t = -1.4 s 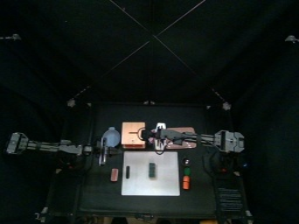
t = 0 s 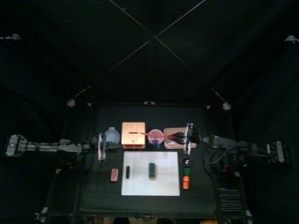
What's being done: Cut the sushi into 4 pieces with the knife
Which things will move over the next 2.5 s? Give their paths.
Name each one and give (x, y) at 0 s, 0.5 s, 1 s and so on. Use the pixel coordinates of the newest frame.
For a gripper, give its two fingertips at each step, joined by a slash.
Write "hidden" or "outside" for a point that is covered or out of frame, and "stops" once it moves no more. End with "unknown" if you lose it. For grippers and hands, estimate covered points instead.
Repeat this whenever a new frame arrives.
red plastic knife: (159, 136) (158, 147) (157, 154) (156, 155) stops
left gripper: (122, 145)/(122, 147) (127, 145)/(127, 153) (133, 146)/(133, 158) (140, 147)/(140, 161) (143, 150)/(143, 161) (143, 155)/(143, 158)
right gripper: (167, 136)/(167, 138) (166, 145)/(166, 148) (165, 152)/(165, 155) (163, 154)/(163, 156) stops

